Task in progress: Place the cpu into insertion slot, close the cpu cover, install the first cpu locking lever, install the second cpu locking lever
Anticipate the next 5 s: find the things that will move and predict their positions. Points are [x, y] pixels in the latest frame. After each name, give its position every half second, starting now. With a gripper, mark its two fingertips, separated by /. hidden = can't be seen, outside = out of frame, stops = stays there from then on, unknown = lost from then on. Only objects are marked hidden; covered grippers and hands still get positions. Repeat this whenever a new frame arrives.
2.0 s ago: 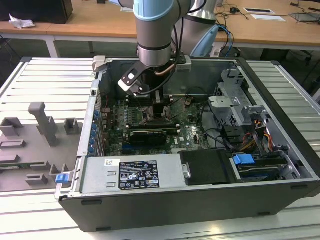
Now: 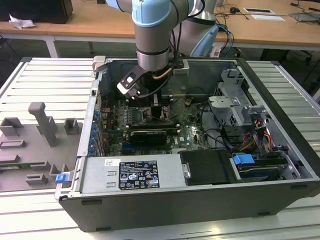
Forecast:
gripper: [156, 122]/[155, 112] [156, 122]/[155, 112] [156, 122]/[155, 112] [156, 123]/[155, 111] [156, 117]/[155, 112] [156, 114]/[156, 114] [156, 114]/[156, 113] [156, 113]/[156, 113] [160, 113]/[160, 113] [161, 113]/[161, 113] [161, 111]/[161, 111]

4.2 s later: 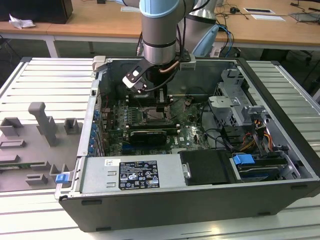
gripper: [160, 113]/[160, 113] [161, 112]/[161, 111] [163, 111]/[163, 111] [163, 110]/[163, 110] [163, 110]/[163, 110] [165, 109]/[165, 109] [166, 108]/[166, 108] [170, 107]/[170, 107] [174, 106]/[174, 105] [181, 105]/[181, 105] [187, 104]/[187, 104]

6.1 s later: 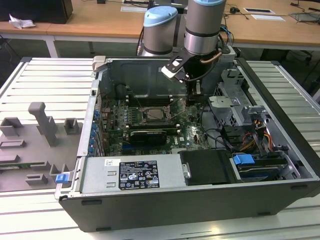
metal CPU cover frame: [176, 109] [175, 107] [173, 107] [168, 109] [164, 111] [160, 112] [155, 114] stops
gripper: [190, 106]/[190, 106] [188, 106]/[188, 106] [184, 106]/[184, 106] [175, 107]/[175, 107] [167, 108]/[167, 108] [163, 111]/[163, 110] [159, 111]/[159, 111] [158, 111]/[158, 111] [158, 111]/[158, 111] [158, 110]/[158, 109] [158, 108]/[158, 107]

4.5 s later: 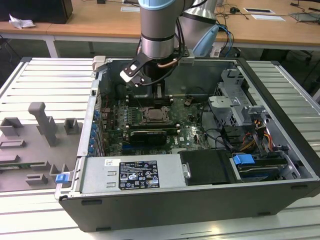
gripper: [158, 110]/[158, 109] [158, 108]/[158, 107] [158, 105]/[158, 104] [158, 102]/[158, 102] stops

